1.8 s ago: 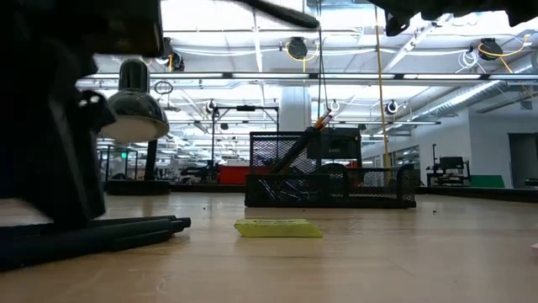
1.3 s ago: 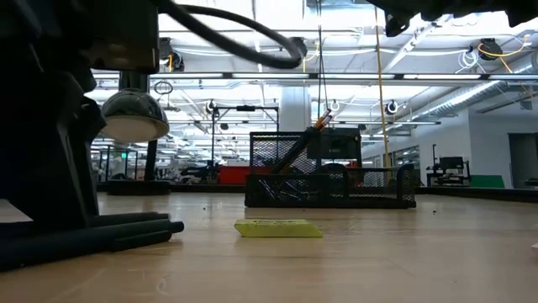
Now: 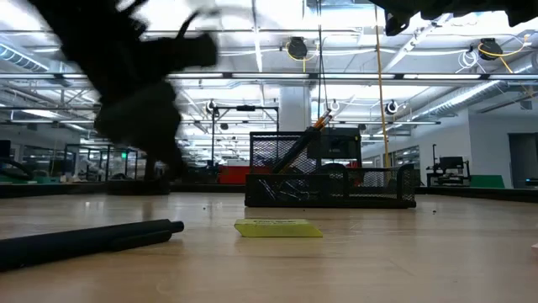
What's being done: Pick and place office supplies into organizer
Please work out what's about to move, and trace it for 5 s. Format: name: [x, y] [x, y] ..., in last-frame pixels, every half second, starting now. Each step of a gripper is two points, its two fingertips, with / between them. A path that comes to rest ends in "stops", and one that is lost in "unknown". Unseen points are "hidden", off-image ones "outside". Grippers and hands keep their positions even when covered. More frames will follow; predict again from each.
black pen: [172, 175] [220, 139] [268, 104] [289, 102] [294, 123] [296, 143] [292, 157] stops
black pen: [76, 243] [76, 243] [76, 243] [76, 243] [76, 243] [76, 243] [76, 243] [75, 243] [75, 244] [79, 244] [88, 242]
robot's left gripper: [191, 176]/[192, 177] [313, 16]/[313, 15] [305, 62]/[305, 62] [307, 90]/[308, 90] [312, 124]/[312, 124] [311, 125]/[314, 121] [287, 87]/[292, 80] [175, 121]/[174, 102] [77, 257]/[67, 250] [84, 289]/outside outside

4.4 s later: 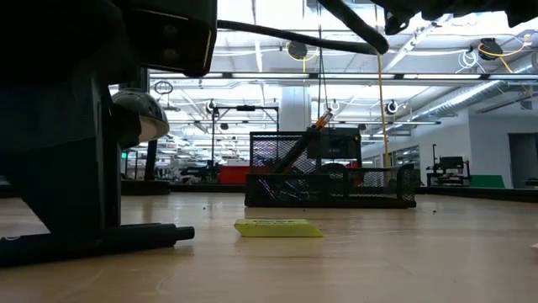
black pen: [77, 244] [86, 243] [129, 200] [213, 104] [291, 52] [329, 111] [349, 166] [355, 173] [360, 181] stops
robot's left gripper: [91, 270]/[67, 276] outside [168, 231]/[167, 231] [270, 62]/[270, 62] [314, 22]/[315, 22] [310, 71]/[310, 71] [311, 86]/[311, 86] [302, 83]/[302, 83] [228, 93]/[228, 93] [207, 93]/[207, 93] [210, 89]/[209, 89]
robot's right gripper: outside outside outside outside outside outside outside [365, 35]/[365, 35] [349, 90]/[347, 95] [358, 142]/[362, 142] [356, 167]/[361, 164]

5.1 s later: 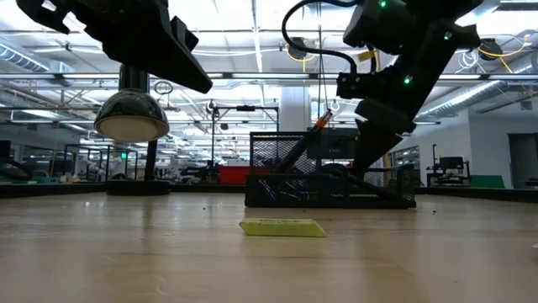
black pen: [361, 183] [363, 183] [359, 167] [359, 157] [352, 107] [333, 31] [324, 3] [305, 5] [292, 6] [284, 3] [284, 2]
robot's left gripper: [210, 87]/[209, 87] [212, 83]/[209, 82] [212, 83]/[209, 82] [213, 79]/[211, 78] [229, 57]/[227, 55] [255, 8]/[254, 4] outside [277, 20]/outside [285, 21]/outside [286, 13]/outside outside
robot's right gripper: [355, 169]/[361, 166] [352, 190]/[357, 184] [350, 166]/[350, 166] [349, 156]/[350, 155] [343, 110]/[343, 109] [330, 37]/[329, 34] [317, 14]/[316, 9] [295, 10]/[294, 4] [283, 12]/[282, 7] [277, 9]/[276, 3] [272, 6]/[272, 1]

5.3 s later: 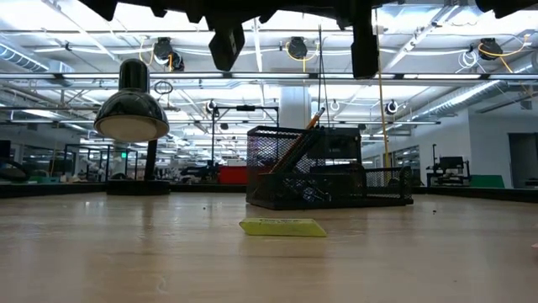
robot's left gripper: outside [290, 3]/outside outside outside outside outside outside outside outside outside outside
robot's right gripper: [274, 5]/outside outside outside outside outside outside outside outside outside outside outside

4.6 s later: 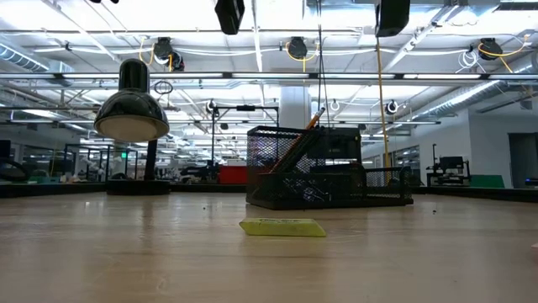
black pen: hidden hidden [318, 4] [263, 22] [250, 41] [255, 77] [278, 104] [280, 142] [283, 152] stops
robot's left gripper: outside outside outside outside [253, 15]/[253, 13] [262, 52]/[262, 51] [298, 79]/[298, 79] [292, 135]/[293, 135] [299, 133]/[306, 133] [301, 77]/[308, 70] [278, 136]/[278, 136]
robot's right gripper: outside outside outside [306, 12]/outside outside [366, 29]/[366, 29] [361, 51]/[361, 51] stops

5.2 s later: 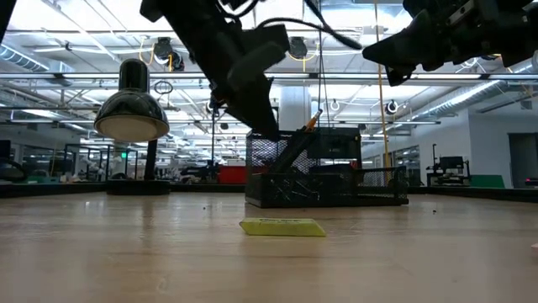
robot's left gripper: [278, 140]/[278, 140] [262, 151]/[262, 151] [262, 116]/[262, 116] [207, 56]/[207, 56] [152, 119]/[152, 119] [125, 120]/[125, 119] [133, 113]/[132, 113] [146, 104]/[145, 104] [143, 111]/[142, 110] stops
robot's right gripper: [363, 53]/[363, 53] [363, 53]/[363, 53] [364, 57]/[364, 57] [364, 57]/[364, 57] [362, 48]/[362, 48] [355, 58]/[355, 58] [344, 66]/[344, 66] [280, 63]/[276, 73] [291, 172]/[289, 172] [311, 195]/[303, 192] [300, 219]/[294, 212]

